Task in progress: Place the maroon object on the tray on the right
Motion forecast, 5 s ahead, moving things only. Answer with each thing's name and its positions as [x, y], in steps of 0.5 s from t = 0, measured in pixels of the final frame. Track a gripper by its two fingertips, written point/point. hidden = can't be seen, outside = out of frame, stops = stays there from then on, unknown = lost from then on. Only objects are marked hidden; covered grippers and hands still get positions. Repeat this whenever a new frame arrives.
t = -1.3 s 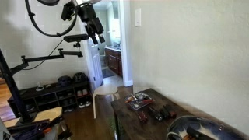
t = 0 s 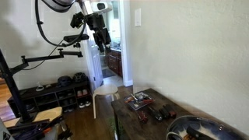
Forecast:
gripper: [110, 52]/[103, 52] [119, 67]/[113, 65] [120, 70]/[114, 67] [121, 73]/[115, 70] [131, 91]/[125, 85] [135, 104]/[130, 96] [135, 104]/[129, 95] [137, 113]/[134, 102] [140, 120]/[143, 109] [136, 117]/[142, 109] [134, 117]/[143, 109]

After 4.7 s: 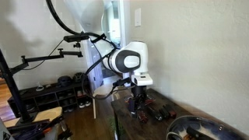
maroon bike light: [143, 117] [143, 117] [143, 117] [144, 116] [145, 116] [147, 113] [157, 114] [169, 114] [183, 118] [194, 126] [191, 133]
gripper: [135, 117]/[143, 109] [134, 118]/[143, 110] [137, 119]/[147, 112] [138, 121]/[147, 115] [142, 120]/[147, 117] [143, 118]/[148, 115] [153, 120]/[158, 116] [165, 121]/[171, 116] [179, 125]/[185, 119] [190, 137]/[195, 131] [193, 138]/[199, 128]

